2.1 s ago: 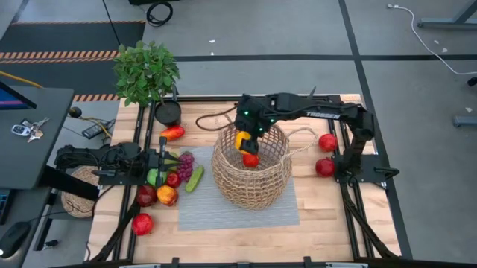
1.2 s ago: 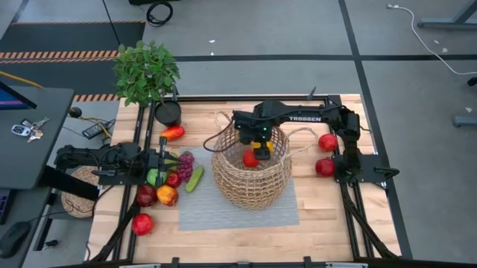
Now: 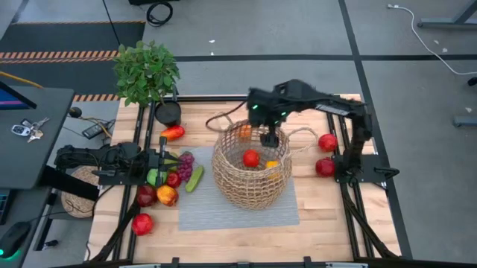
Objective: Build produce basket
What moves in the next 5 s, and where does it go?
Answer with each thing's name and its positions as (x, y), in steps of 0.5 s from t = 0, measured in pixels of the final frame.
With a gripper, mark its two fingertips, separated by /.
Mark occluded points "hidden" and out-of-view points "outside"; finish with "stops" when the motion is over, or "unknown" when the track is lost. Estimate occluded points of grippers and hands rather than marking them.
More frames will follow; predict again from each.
robot's right gripper: (261, 140)/(262, 122) (279, 129)/(284, 111) (301, 156)/(307, 138) (312, 186)/(318, 169) (318, 177)/(330, 163) (315, 176)/(328, 162) (315, 173)/(326, 157) (312, 170)/(318, 153) (302, 120)/(315, 109) (298, 111)/(312, 104) (316, 138)/(331, 131)

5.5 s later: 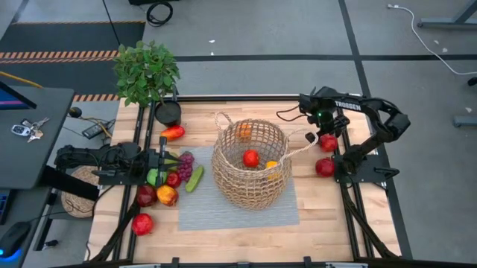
red apple: (328, 143) (329, 144) (329, 142) (304, 134) (284, 127) (268, 121) (254, 118) (251, 125) (247, 132) (247, 135) (246, 136)
robot's right gripper: (320, 147)/(336, 139) (320, 149)/(335, 141) (321, 148)/(335, 139) (302, 142)/(312, 133) (269, 125)/(274, 115) (261, 118)/(261, 105) (255, 128)/(255, 112) (255, 134)/(248, 114) (255, 135)/(242, 124) (254, 141)/(241, 128) (253, 142)/(240, 127)

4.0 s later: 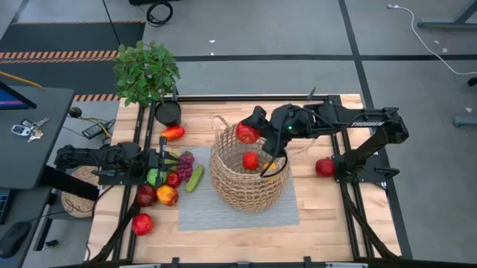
red apple: (247, 132) (247, 135) (246, 136) (244, 142) (239, 150) (236, 146) (241, 146) (241, 149) (239, 153) (236, 158) (234, 165)
robot's right gripper: (255, 135)/(242, 124) (254, 141)/(241, 128) (253, 142)/(240, 127) (254, 145)/(241, 132) (243, 156)/(233, 142) (239, 155)/(234, 136) (244, 156)/(241, 136) (251, 160)/(247, 142) (245, 160)/(242, 141) (239, 167)/(235, 149) (238, 162)/(234, 142)

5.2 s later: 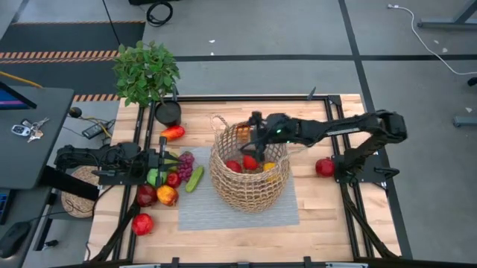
orange: (244, 132) (244, 132) (244, 132) (244, 132) (244, 132) (244, 132) (244, 132) (243, 133) (242, 132) (240, 127) (234, 116)
robot's right gripper: (238, 149)/(237, 128) (249, 103)/(256, 89) (243, 107)/(252, 98) (239, 123)/(250, 115) (238, 123)/(249, 114) (234, 121)/(246, 115) (234, 132)/(246, 125) (235, 134)/(247, 127) (235, 133)/(246, 126) (233, 131)/(242, 125) (227, 123)/(235, 117)

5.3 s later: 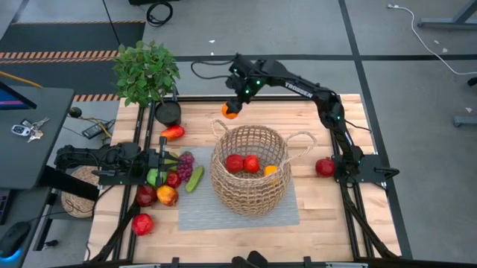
orange: (230, 110) (240, 104) (250, 123) (255, 135) (256, 137) (252, 135) (250, 137) (249, 138) (249, 140) (248, 150) (245, 160)
robot's right gripper: (227, 113)/(234, 106) (238, 107)/(244, 99) (254, 130)/(250, 115) (267, 145)/(254, 130) (267, 144)/(254, 130) (258, 144)/(250, 128) (252, 147)/(250, 130) (251, 150)/(248, 132) (251, 151)/(248, 133) (250, 159)/(246, 142) (247, 169)/(244, 153)

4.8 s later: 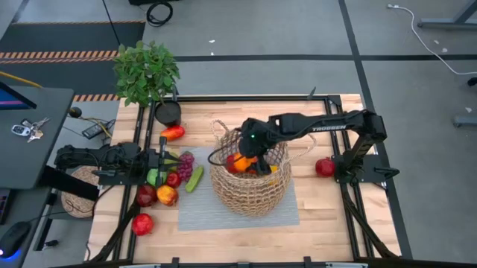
orange: (244, 160) (245, 159) (246, 167) (246, 174) (247, 182) stops
robot's right gripper: (246, 171)/(241, 156) (247, 168)/(243, 153) (250, 179)/(245, 166) (249, 180)/(246, 165) (256, 166)/(254, 149) (281, 181)/(277, 161) (299, 204)/(297, 184) (309, 197)/(310, 180) (307, 182)/(312, 166) (311, 175)/(319, 160) (310, 176)/(320, 162)

